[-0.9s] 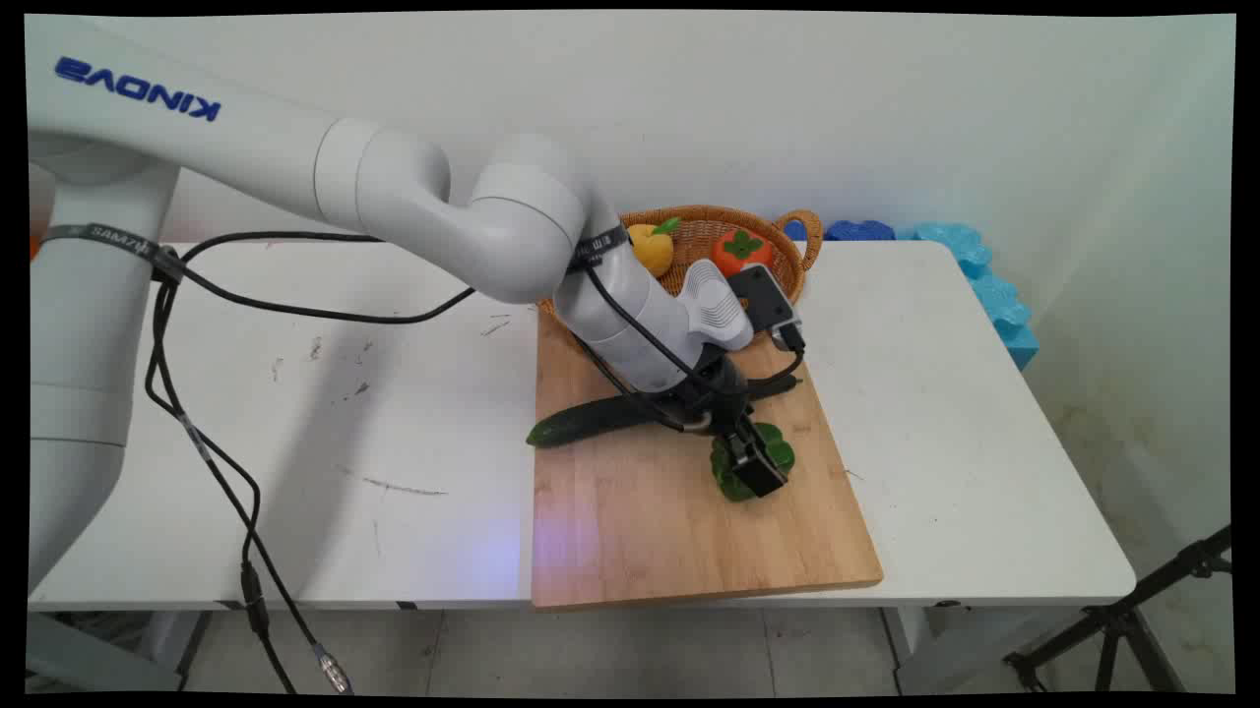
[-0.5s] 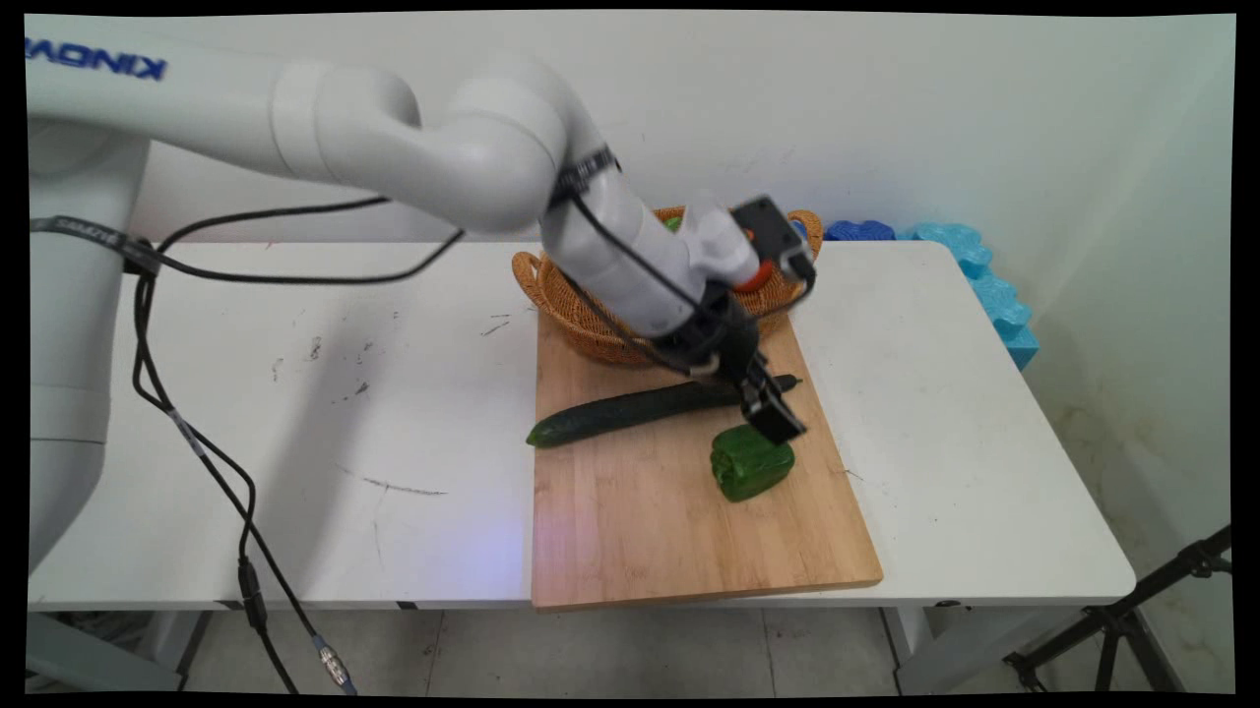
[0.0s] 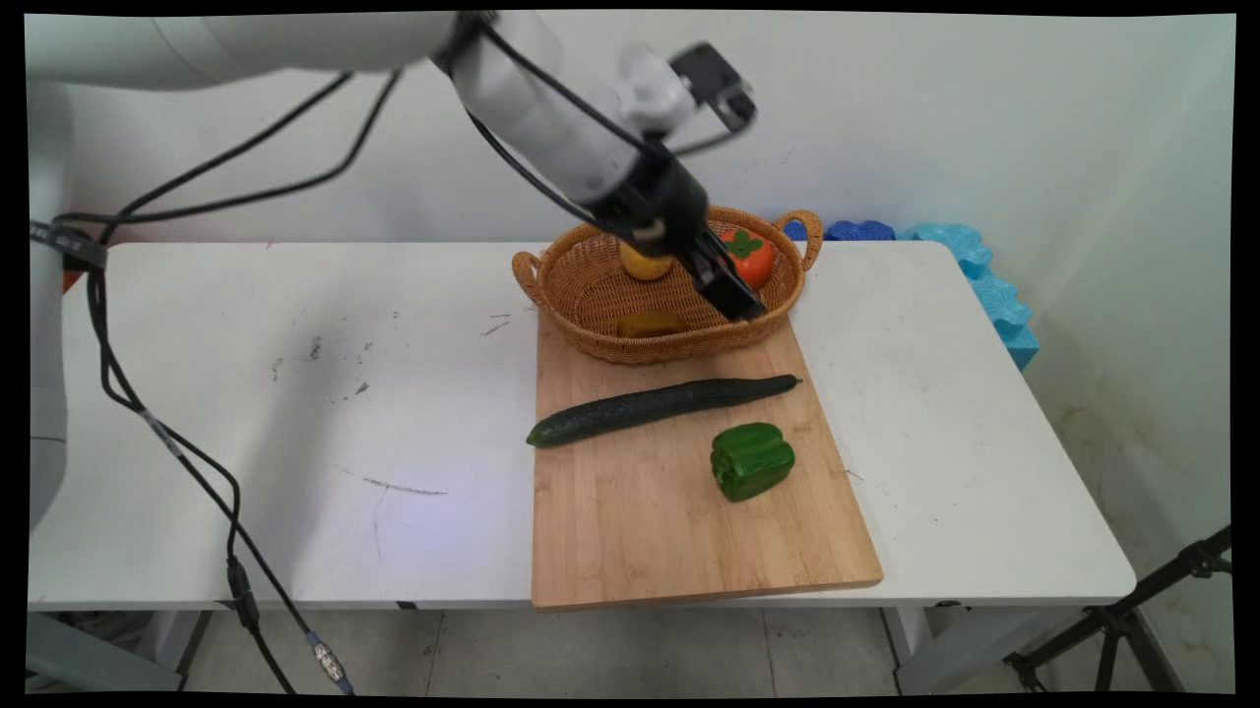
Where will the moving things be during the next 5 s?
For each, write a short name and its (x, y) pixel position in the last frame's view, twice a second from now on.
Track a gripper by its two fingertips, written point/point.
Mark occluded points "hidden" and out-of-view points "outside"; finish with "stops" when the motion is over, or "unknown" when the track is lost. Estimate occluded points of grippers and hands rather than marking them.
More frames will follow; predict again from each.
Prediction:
brown potato: (652, 328) (652, 328) (652, 328) (652, 328) (655, 325) (662, 319) (671, 294) (682, 252) (679, 246) (640, 326) (614, 405)
robot gripper: (750, 317)/(740, 289) (658, 271)/(659, 249) (652, 291)/(652, 269) (653, 317)/(650, 293) (657, 327)/(652, 304) (663, 325)/(657, 302) (670, 303)/(663, 279) (680, 263)/(671, 238) (673, 260)/(667, 230) (614, 342)/(628, 312) (581, 427)/(601, 393)

